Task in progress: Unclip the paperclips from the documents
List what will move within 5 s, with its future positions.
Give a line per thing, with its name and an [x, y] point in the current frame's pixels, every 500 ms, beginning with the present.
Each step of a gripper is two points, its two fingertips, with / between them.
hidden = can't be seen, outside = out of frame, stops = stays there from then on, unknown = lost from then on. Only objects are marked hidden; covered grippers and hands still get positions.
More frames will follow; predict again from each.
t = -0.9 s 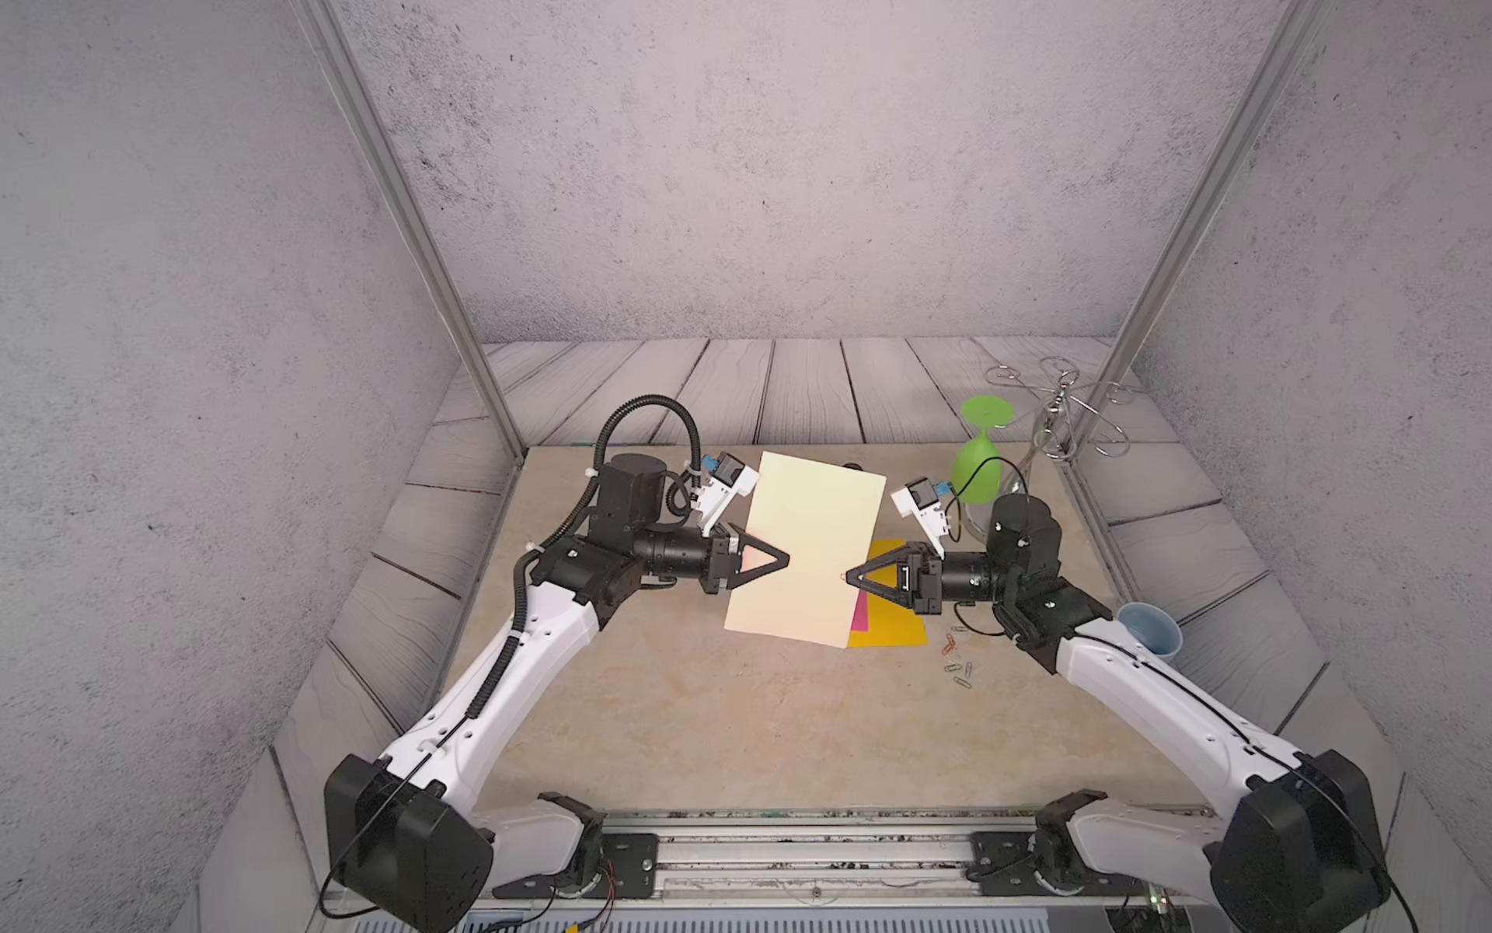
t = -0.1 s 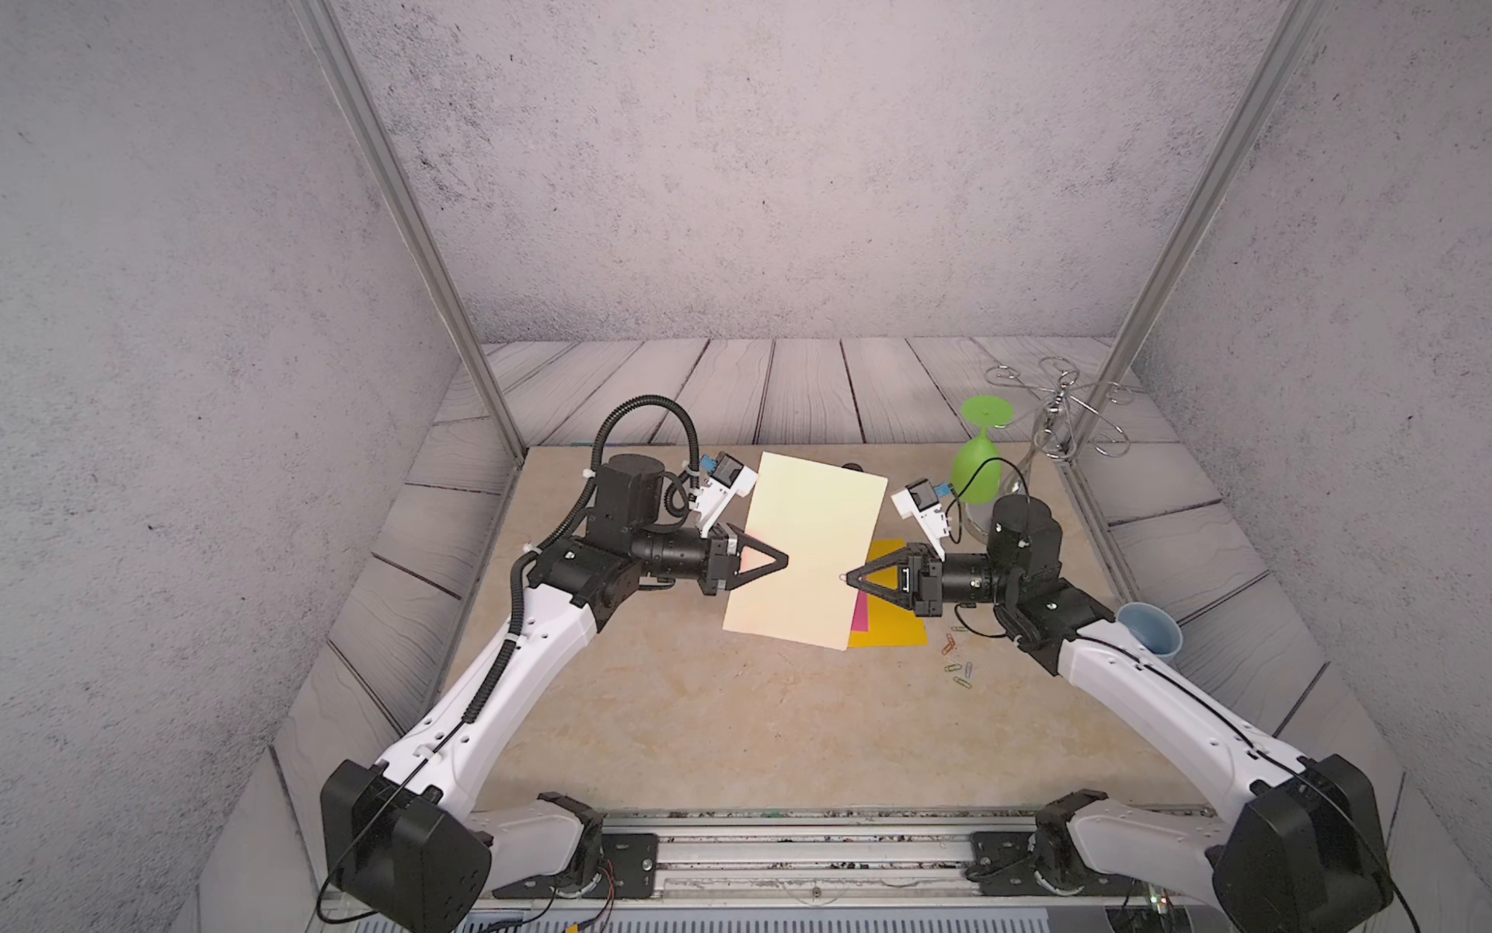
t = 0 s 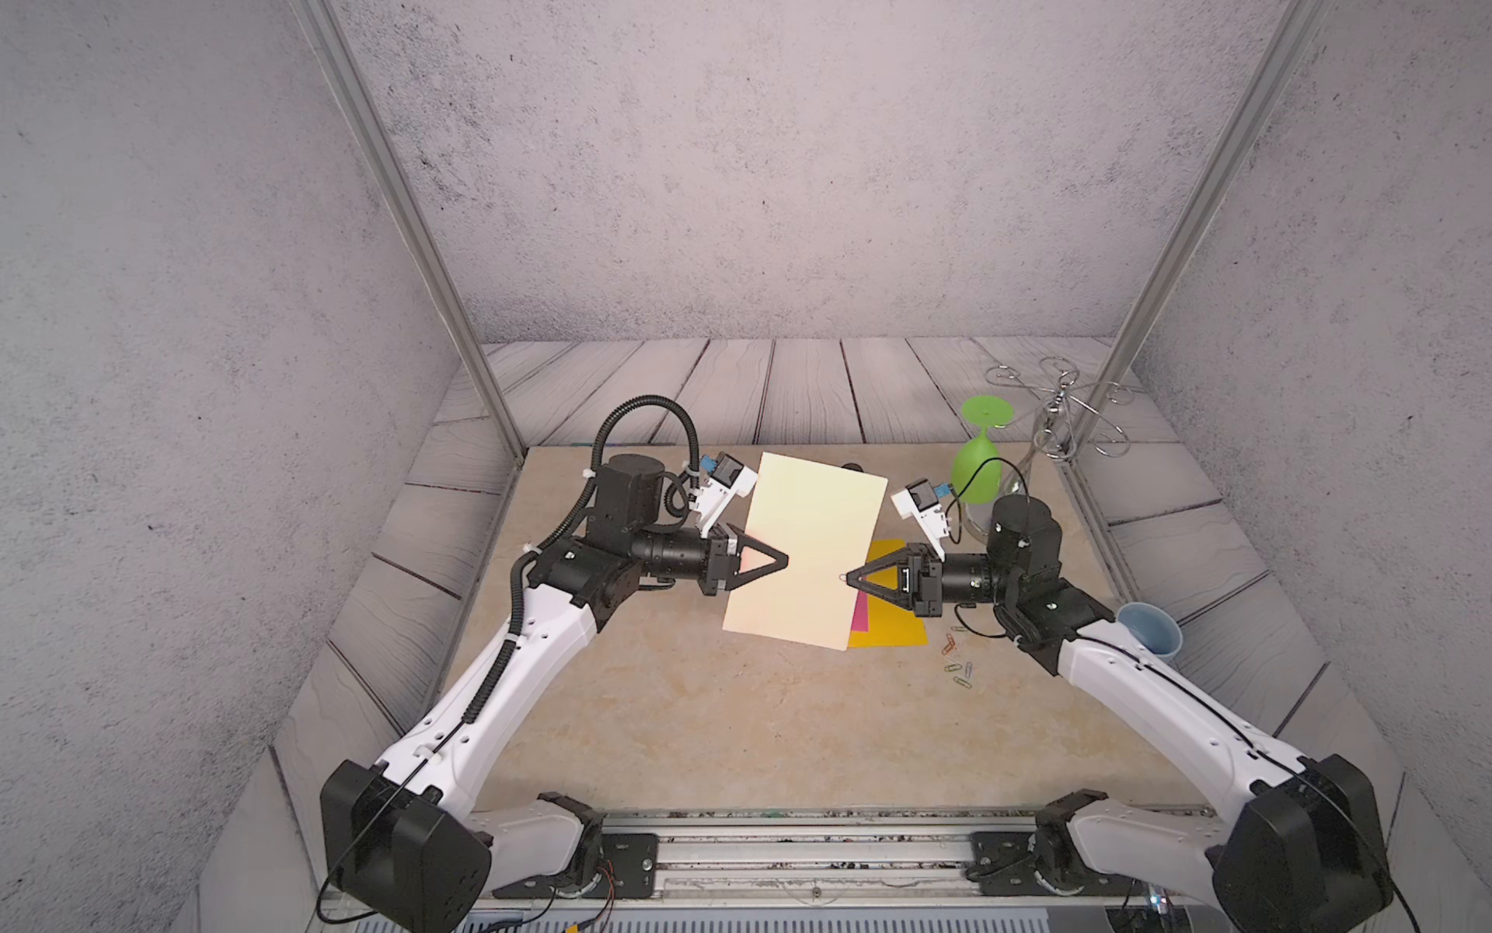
salmon paper sheet: [804, 550] [804, 553] [804, 553] [801, 551] [793, 549] [784, 547] [779, 546] stops
small blue paperclip: [849, 576] [849, 578] [849, 581] [849, 582] [853, 584] [880, 594] [932, 620] [940, 642] [945, 661] stops
robot's right gripper: [849, 578]/[849, 577] [848, 580]/[848, 579] [848, 581]/[848, 580] [849, 582]/[849, 581] [853, 585]/[853, 584] [870, 583]/[871, 582] [934, 620]/[936, 621] [950, 652]/[951, 653] [951, 662]/[955, 665] [950, 656]/[966, 666] [941, 623]/[973, 643]

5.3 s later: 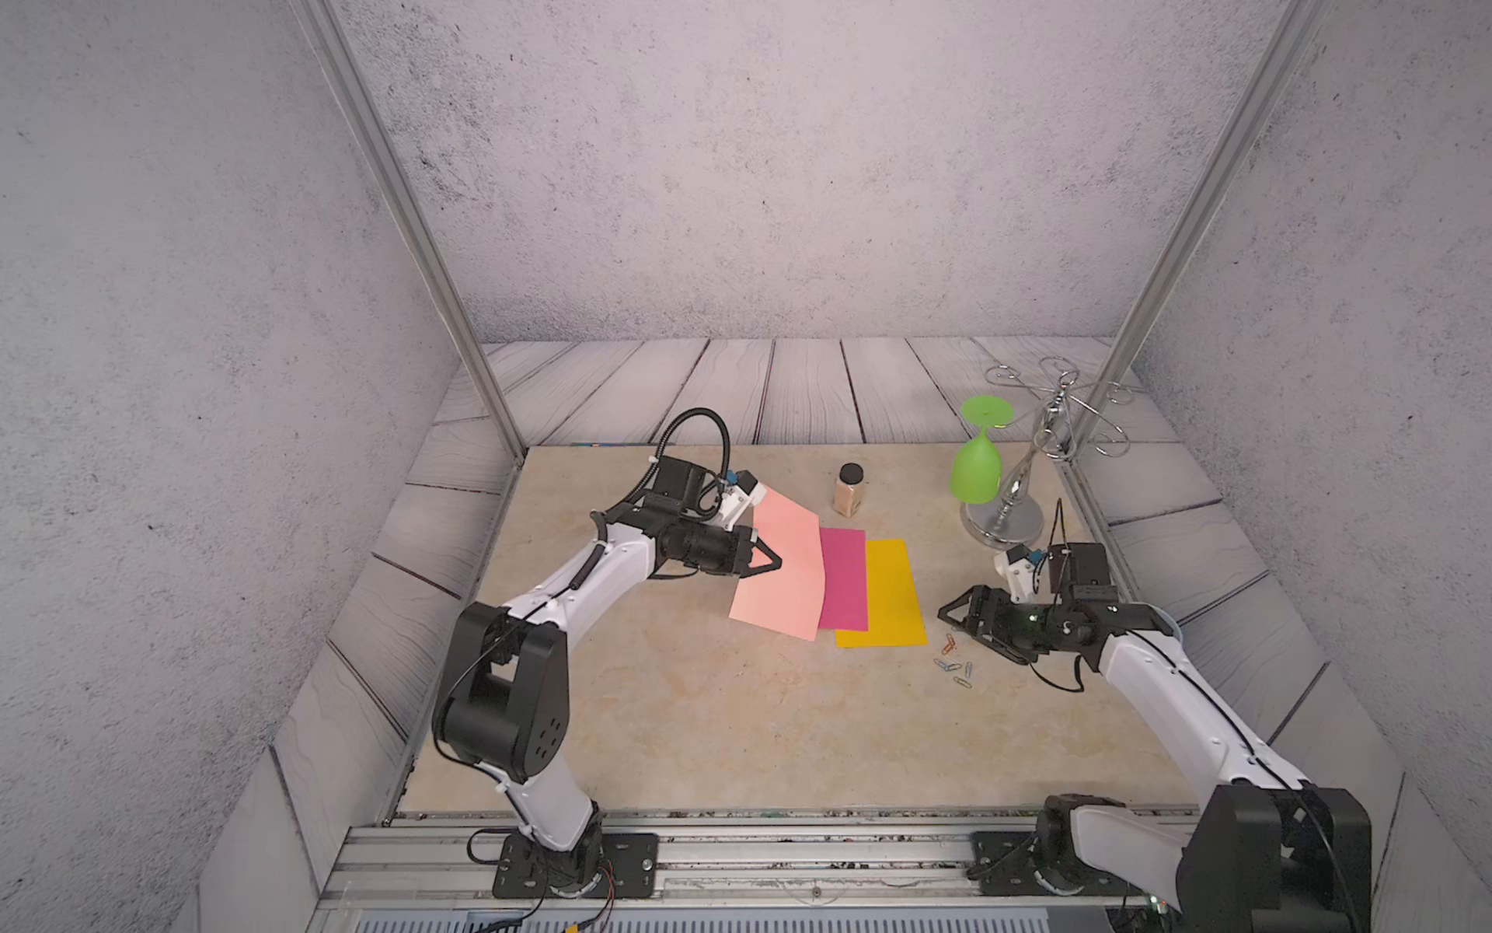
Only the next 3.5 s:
salmon paper sheet: [781, 564] [779, 571] [763, 580] stops
robot's left gripper: [779, 563]/[780, 563] [779, 570]/[779, 570] [752, 581]/[753, 580] [727, 586]/[748, 582] [685, 562]/[719, 561] [629, 557]/[679, 558] [581, 570]/[632, 567] [566, 566]/[614, 561]
robot's right gripper: [941, 614]/[972, 634] [941, 615]/[972, 635] [939, 614]/[971, 636] [938, 614]/[971, 636] [937, 611]/[974, 630] [952, 552]/[1001, 561] [964, 562]/[1019, 565] [962, 570]/[1016, 568]

